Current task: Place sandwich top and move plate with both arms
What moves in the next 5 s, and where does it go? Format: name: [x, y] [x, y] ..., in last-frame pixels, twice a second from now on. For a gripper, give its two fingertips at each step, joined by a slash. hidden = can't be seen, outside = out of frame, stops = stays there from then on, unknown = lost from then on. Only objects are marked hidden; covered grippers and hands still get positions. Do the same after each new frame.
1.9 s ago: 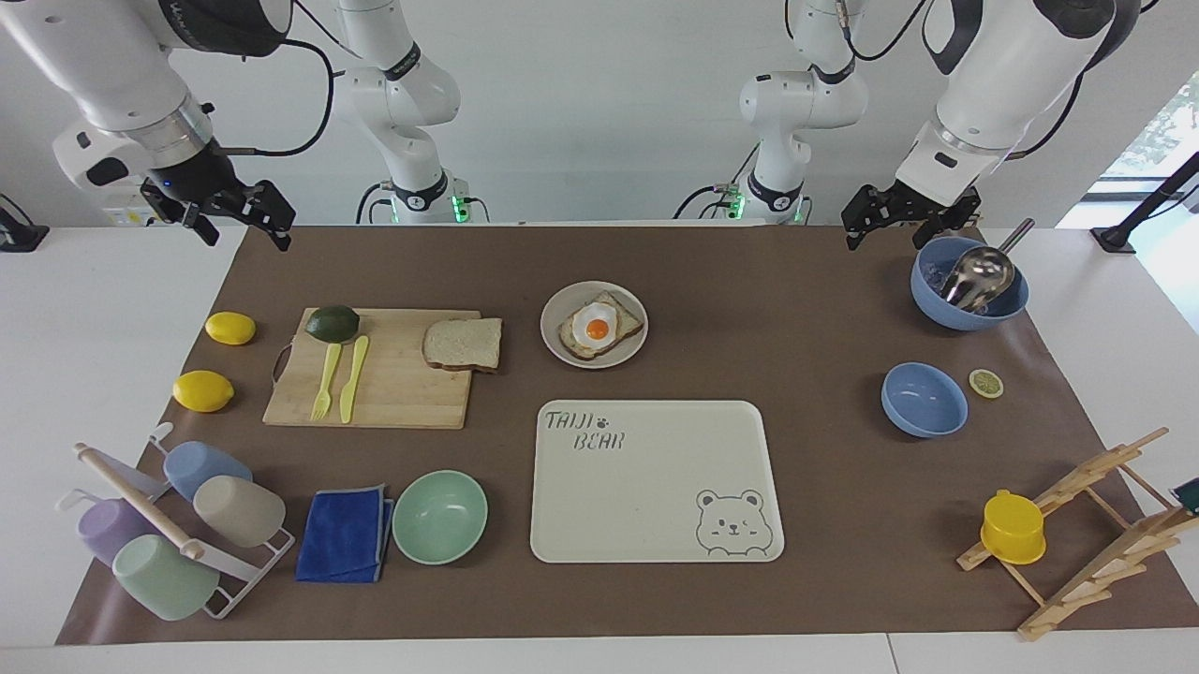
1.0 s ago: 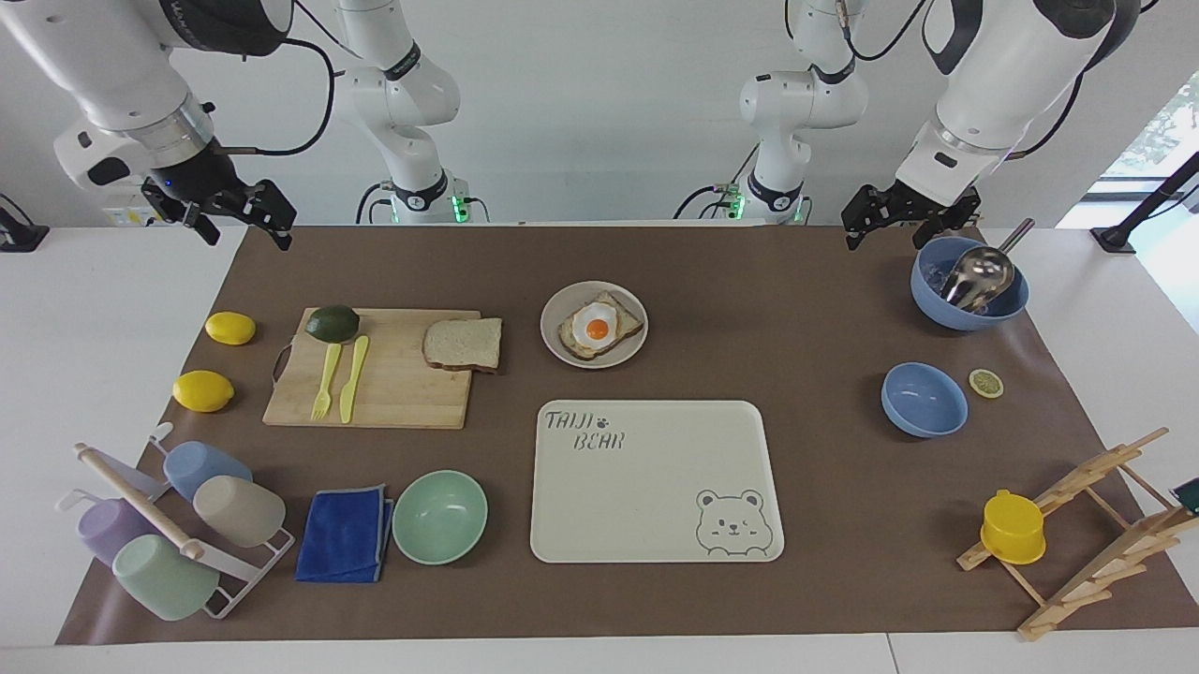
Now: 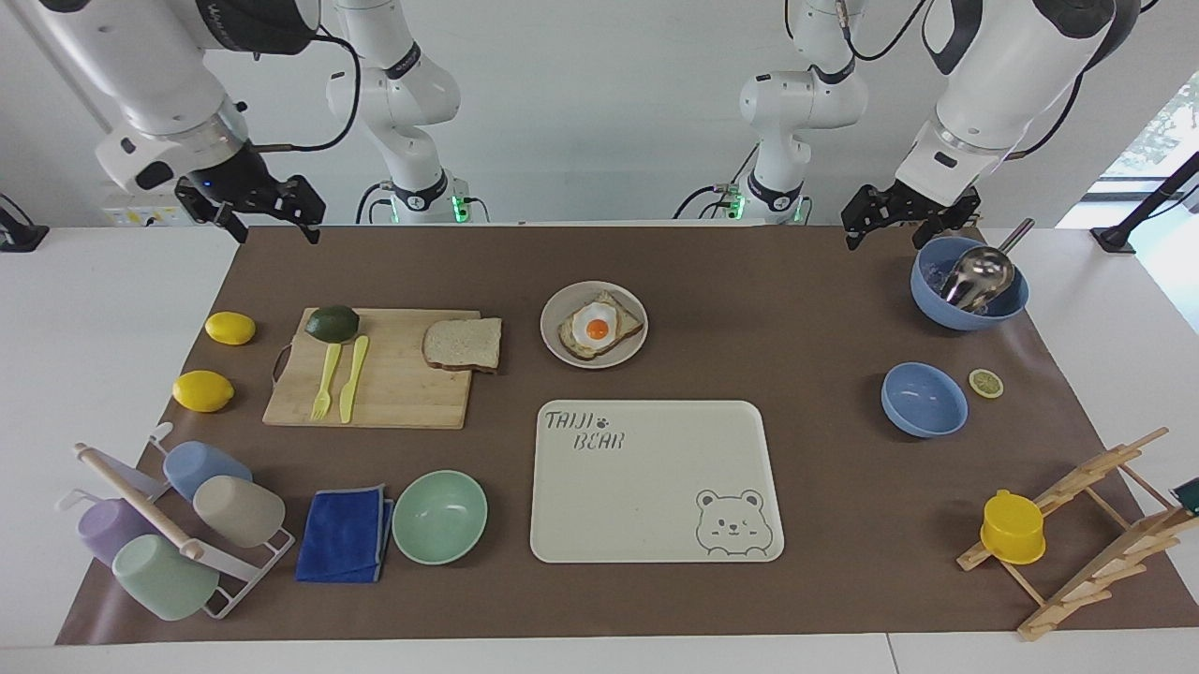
plain bread slice: [463, 343] [463, 343] [461, 343] [461, 343] [461, 343] [461, 343] [458, 344] [510, 339] [563, 331] [582, 324] [588, 327]
robot's right gripper: [248, 237]/[315, 239] [417, 311]/[476, 316] [470, 349]/[520, 358] [464, 344]/[511, 353] [466, 337]/[507, 344] [468, 334]/[502, 340] [484, 331]/[491, 332] [551, 312]/[555, 312] [586, 309]/[590, 309] [612, 307]/[616, 307] [609, 308]/[625, 309]

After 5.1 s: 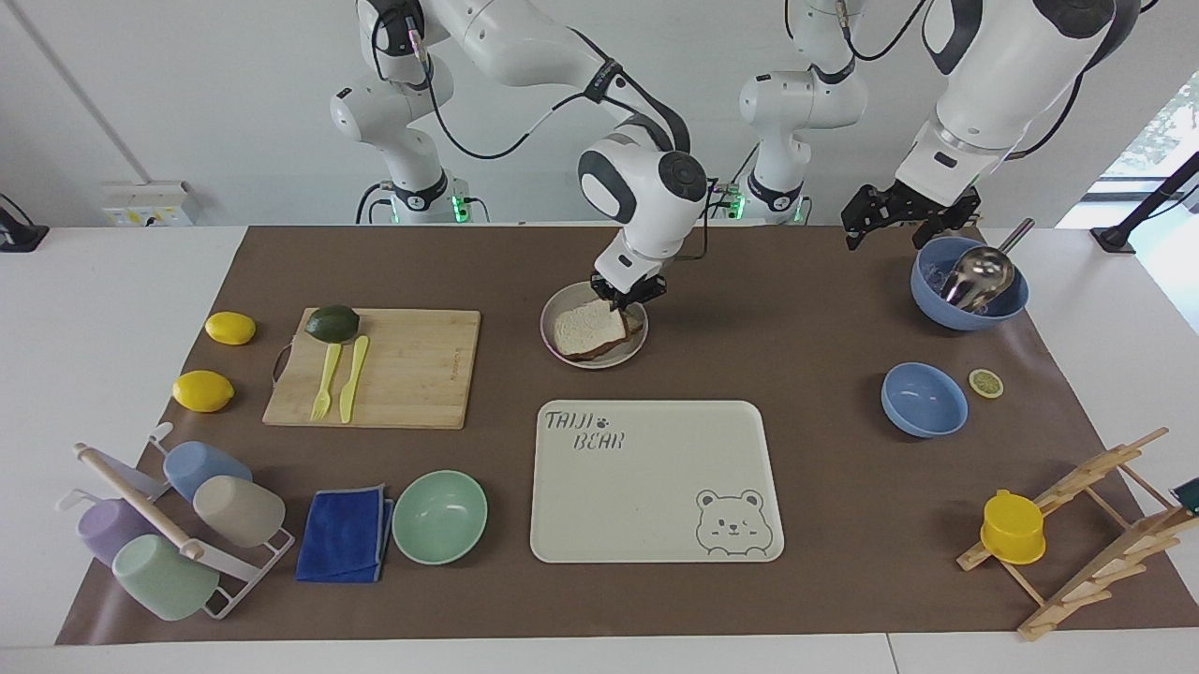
robot's left gripper: [856, 243]/[918, 241] [856, 243]/[918, 241] [851, 242]/[913, 240] [803, 257]/[864, 258] [714, 304]/[767, 306] [678, 333]/[728, 337] [656, 323]/[704, 328] [645, 317]/[691, 323] [641, 321]/[677, 321] [631, 321]/[660, 320] [637, 323]/[653, 322]
robot's right gripper: [608, 307]/[628, 309] [535, 288]/[592, 293] [373, 253]/[436, 262] [280, 244]/[342, 256] [264, 235]/[327, 245] [241, 237]/[305, 245] [235, 239]/[299, 245] [210, 240]/[275, 245] [211, 247]/[276, 252] stops

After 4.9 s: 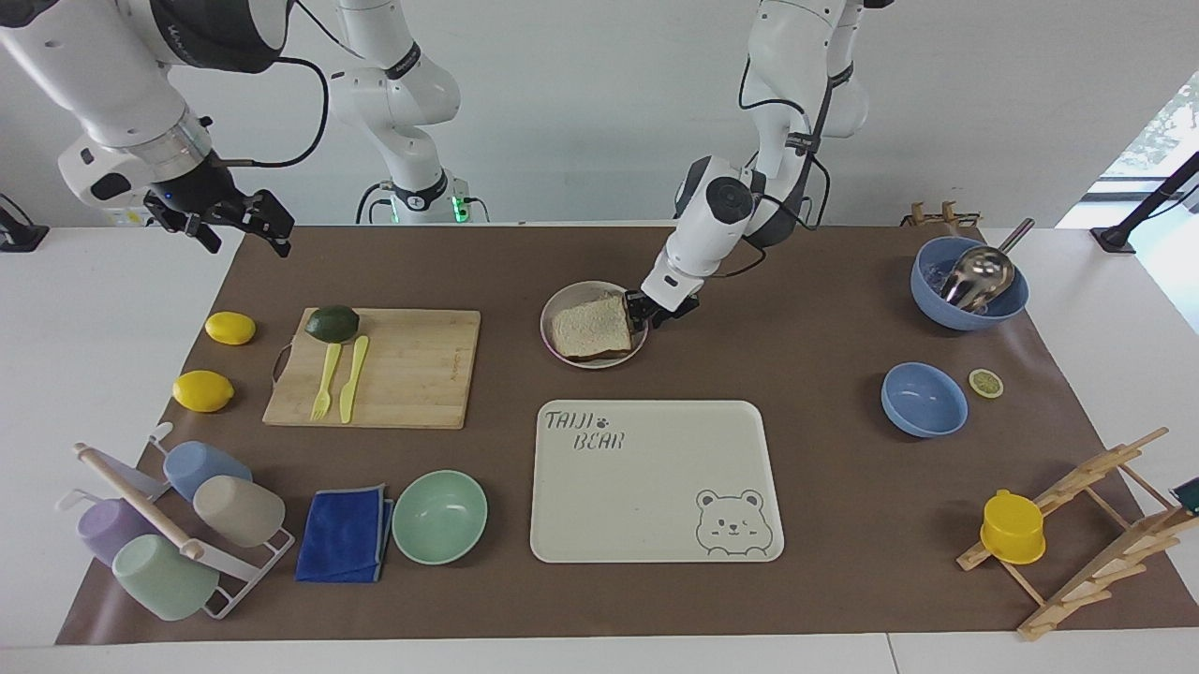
plain bread slice: [590, 328] [590, 328] [600, 344] [605, 348] [601, 356] [624, 379] [641, 458] [639, 479] stops
round white plate: [594, 324] [594, 324] [596, 335] [603, 339] [607, 343] [625, 360] [639, 432] [641, 455] stops
bread slice with fried egg: [599, 326] [599, 326] [602, 342] [607, 346] [611, 348] [628, 366] [644, 439] [644, 461] stops
robot's left gripper: [637, 322]/[654, 322] [641, 324]/[648, 323] [647, 326]/[649, 326] [657, 330]/[659, 330] [660, 330]/[662, 330] [688, 352]/[690, 352] [700, 420]/[702, 420] [703, 442]/[705, 442] [701, 443]/[702, 443] [693, 443]/[716, 443] [761, 417]/[813, 417]

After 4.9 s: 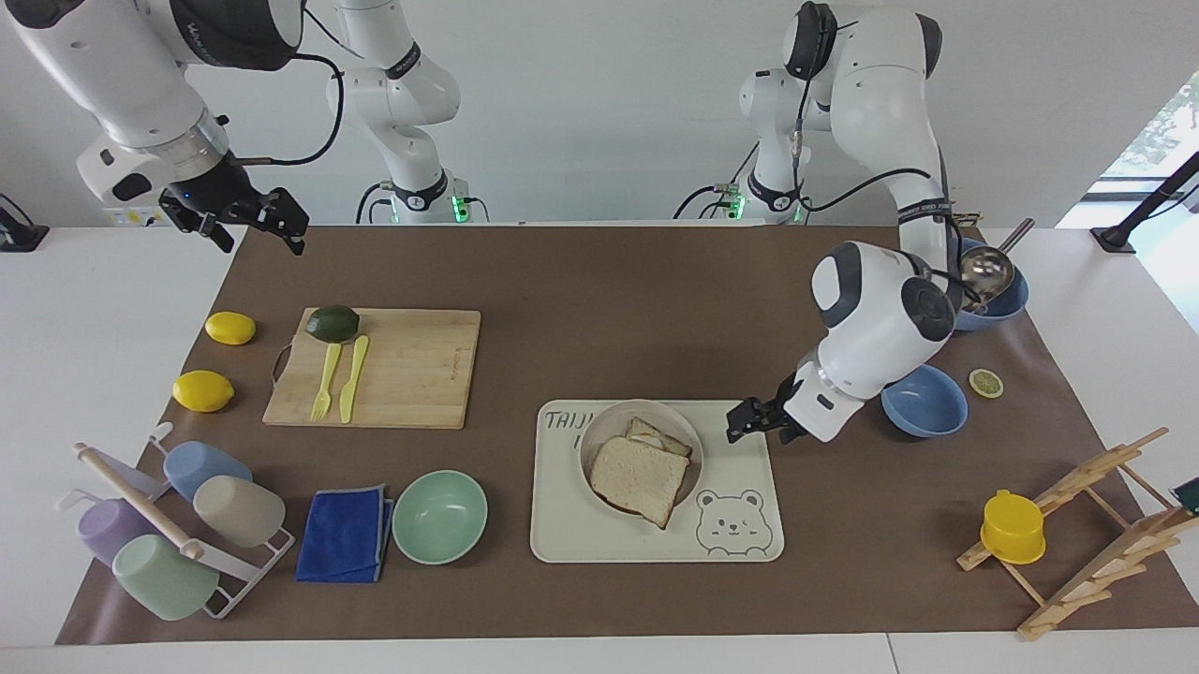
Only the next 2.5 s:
robot's left gripper: [734, 435]/[781, 435] [835, 341]/[895, 338] [889, 247]/[952, 240] [860, 244]/[921, 238] [863, 231]/[924, 225] [857, 231]/[917, 227]

